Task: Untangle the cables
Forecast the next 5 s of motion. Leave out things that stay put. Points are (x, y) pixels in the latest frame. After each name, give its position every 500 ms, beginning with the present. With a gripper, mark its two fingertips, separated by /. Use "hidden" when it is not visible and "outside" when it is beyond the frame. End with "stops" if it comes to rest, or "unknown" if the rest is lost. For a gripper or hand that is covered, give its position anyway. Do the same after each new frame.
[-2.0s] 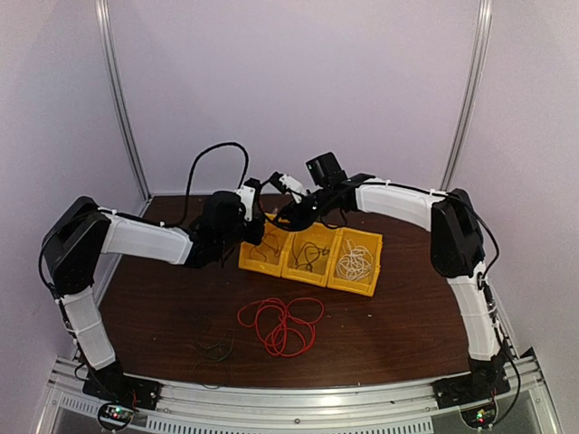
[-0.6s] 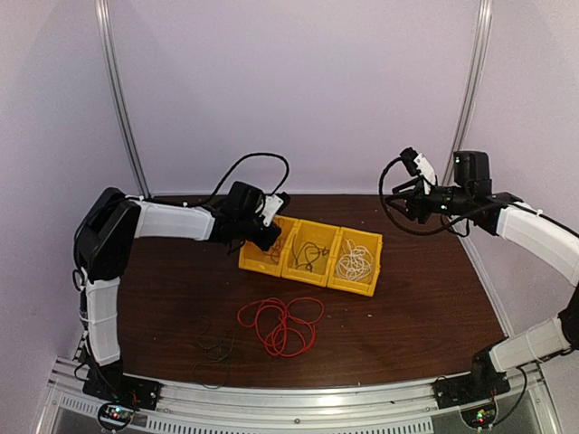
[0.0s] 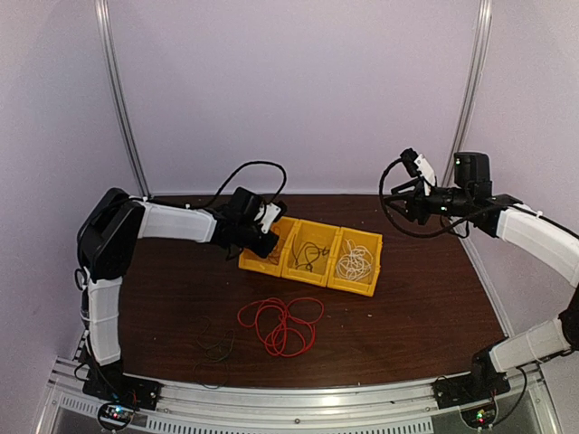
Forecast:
red cable: (277, 321) (277, 321) (277, 321) (277, 321) (277, 321) (277, 321) (274, 315) (215, 198) (177, 151) (241, 200) (272, 220)
red cable: (283, 330) (283, 330) (283, 330) (283, 330) (283, 330) (285, 332) (284, 326) (295, 321) (329, 309) (325, 312) (325, 312)
left gripper: (268, 256)/(274, 250) (268, 235)/(276, 225) (255, 235)/(263, 227) (241, 283)/(246, 278) (241, 315)/(246, 309) (246, 312)/(249, 308) (247, 293)/(249, 290) (192, 175)/(193, 170) (154, 114)/(154, 110) (219, 164)/(220, 160) (253, 176)/(254, 172)
right gripper: (384, 199)/(388, 204) (383, 200)/(387, 206) (382, 204)/(387, 209) (357, 224)/(361, 229) (307, 280)/(311, 285) (289, 315)/(294, 322) (280, 316)/(284, 321) (324, 308)/(327, 311) (366, 297)/(369, 301) (367, 268)/(369, 279) (368, 262)/(371, 269)

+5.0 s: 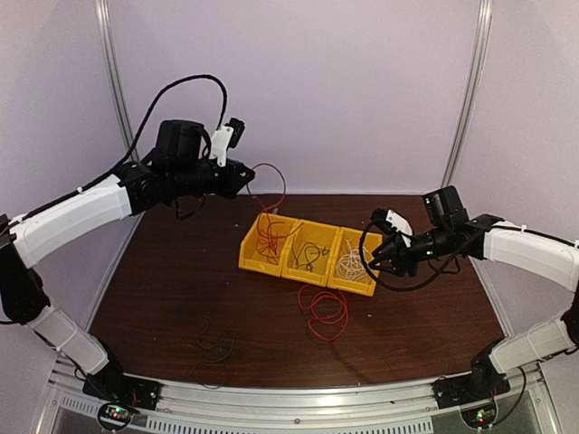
red cable: (272, 220) (269, 224) (267, 219) (264, 205) (273, 227) (277, 236) (276, 240) stops
left gripper: (253, 176)/(254, 172) (245, 179)/(246, 174) (241, 172)/(243, 167) (239, 159)/(240, 154) (255, 191)/(255, 187) (271, 232)/(272, 226) (276, 245)/(276, 239) (274, 226)/(278, 217) (287, 239)/(295, 230) (300, 267)/(309, 260) (311, 308)/(319, 302)
right gripper: (368, 262)/(371, 269) (368, 263)/(371, 270) (368, 265)/(371, 271) (367, 267)/(370, 272) (367, 267)/(370, 272) (366, 269)/(369, 275) (366, 269)/(369, 275) (366, 269)/(369, 275) (364, 277)/(367, 282) (363, 282)/(365, 287) (362, 283)/(365, 288)

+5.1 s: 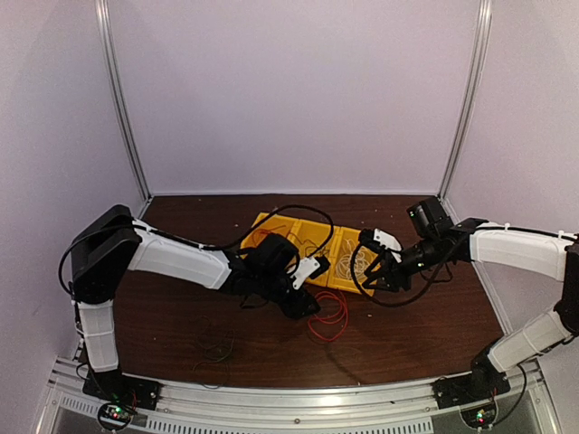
red cable: (325, 312) (325, 312) (324, 309) (313, 292) (293, 262) (274, 233) (268, 232) (270, 237) stops
left gripper: (313, 314)/(320, 308) (317, 303)/(323, 298) (315, 298)/(320, 294) (301, 272)/(305, 268) (280, 232)/(284, 228) (259, 193)/(263, 188) (254, 192)/(257, 187) (262, 211)/(266, 205) (272, 229)/(275, 223) (267, 236)/(271, 230) (270, 234)/(275, 227)

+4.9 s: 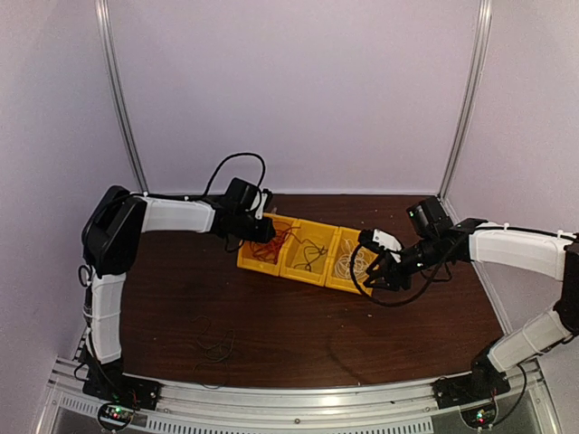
thin dark green cable: (214, 351) (214, 351) (214, 351) (214, 351) (214, 351) (214, 351) (214, 351) (214, 351) (212, 352) (269, 258) (288, 221)
left gripper: (271, 240)/(275, 233) (270, 213)/(275, 203) (272, 246)/(278, 237) (272, 250)/(276, 242) (268, 246)/(272, 239) (266, 234)/(271, 227) (243, 252)/(249, 243) (230, 322)/(237, 315) (221, 358)/(226, 354) (258, 229)/(261, 224) (291, 183)/(294, 179)

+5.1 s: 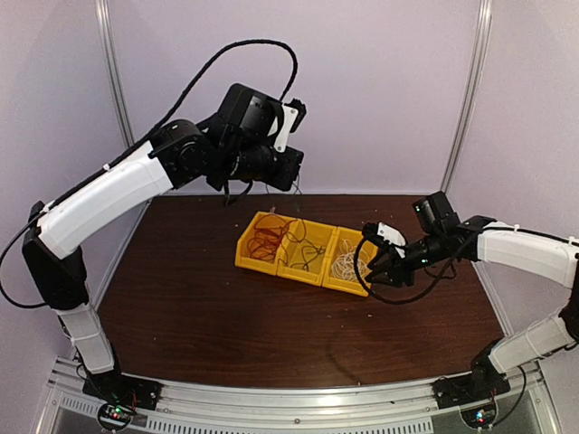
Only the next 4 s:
thin dark green cable: (289, 217) (287, 194) (301, 231) (303, 246) (309, 247) (306, 254) (299, 254) stops
left gripper: (295, 179)/(299, 175) (283, 166)/(287, 162) (296, 208)/(299, 204) (301, 238)/(305, 234) (318, 231)/(322, 226) (310, 245)/(314, 240) (308, 243)/(315, 236) (282, 202)/(290, 190) (188, 192)/(192, 162)
right gripper: (365, 278)/(367, 282) (365, 278)/(367, 282) (365, 278)/(367, 283) (365, 278)/(367, 283) (365, 280)/(367, 285) (364, 282)/(367, 286) (364, 279)/(367, 284) (371, 248)/(375, 256) (391, 168)/(404, 193)

